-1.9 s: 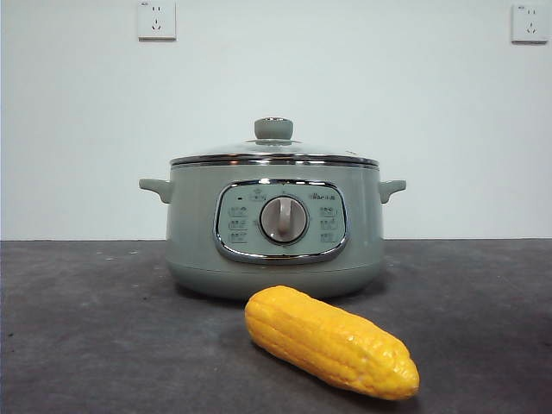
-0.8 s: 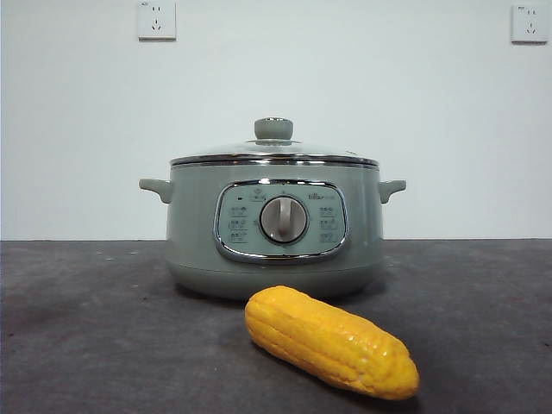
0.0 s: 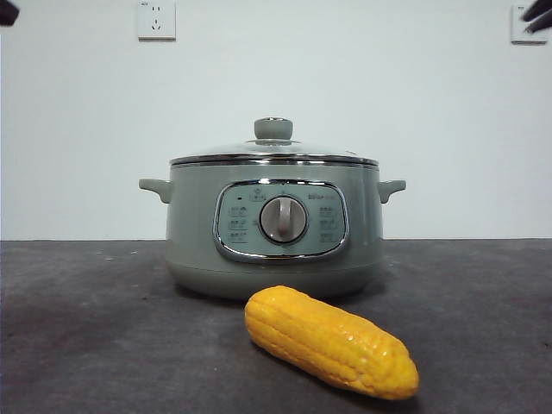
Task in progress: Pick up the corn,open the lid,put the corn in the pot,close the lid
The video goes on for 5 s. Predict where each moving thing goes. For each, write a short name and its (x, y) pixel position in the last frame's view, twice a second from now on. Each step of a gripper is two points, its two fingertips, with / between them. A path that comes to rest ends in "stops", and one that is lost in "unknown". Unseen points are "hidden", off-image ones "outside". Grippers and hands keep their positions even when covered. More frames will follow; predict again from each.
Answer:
yellow corn cob: (331, 342) (331, 342) (331, 342) (331, 342) (340, 344) (400, 226) (487, 28) (511, 6) stops
left gripper: (13, 23)/(19, 11) (31, 28)/(39, 15) (27, 49)/(36, 36) (24, 54)/(32, 41) (42, 39)/(50, 27) (125, 30)/(146, 2) (219, 68)/(260, 28) (242, 126)/(301, 110) (242, 142)/(300, 130) (250, 141)/(301, 130) (258, 138)/(291, 133)
right gripper: (522, 19)/(527, 31) (417, 91)/(491, 167) (248, 181)/(374, 229) (257, 293)/(362, 294) (283, 360)/(360, 332) (366, 235)/(408, 214) (445, 50)/(470, 39) outside outside outside outside

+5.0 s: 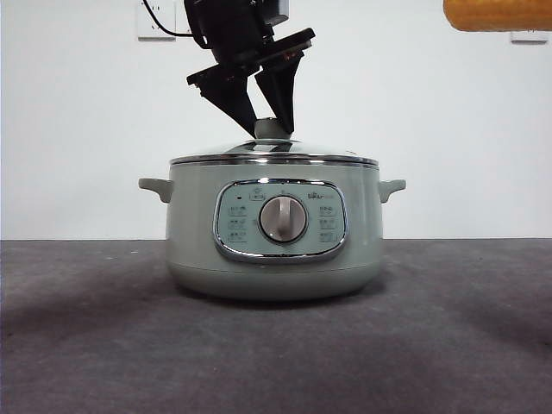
yellow corn cob: (512, 7) (469, 9) (307, 52) hidden hidden hidden hidden hidden hidden hidden hidden
glass pot lid with knob: (274, 148) (238, 72) (112, 63) (85, 65) (85, 65) (84, 65) (101, 61) (180, 72) (254, 125) (272, 145) (276, 148)
left gripper: (258, 138)/(291, 133) (222, 53)/(256, 47) (102, 39)/(136, 40) (69, 40)/(106, 41) (68, 40)/(105, 41) (68, 40)/(105, 41) (83, 36)/(121, 37) (158, 44)/(197, 42) (232, 103)/(270, 100) (252, 132)/(290, 128) (251, 123)/(286, 118)
right gripper: outside outside (278, 54)/(329, 47) (263, 176)/(299, 178) (258, 191)/(293, 192) (244, 209)/(299, 212) (267, 105)/(322, 107) outside outside outside outside

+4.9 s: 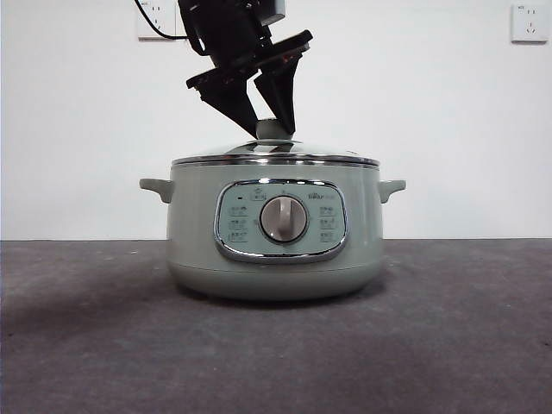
left gripper: (259, 139)/(292, 135) (219, 61)/(261, 52) (193, 11)/(241, 0) outside outside outside outside outside outside outside outside

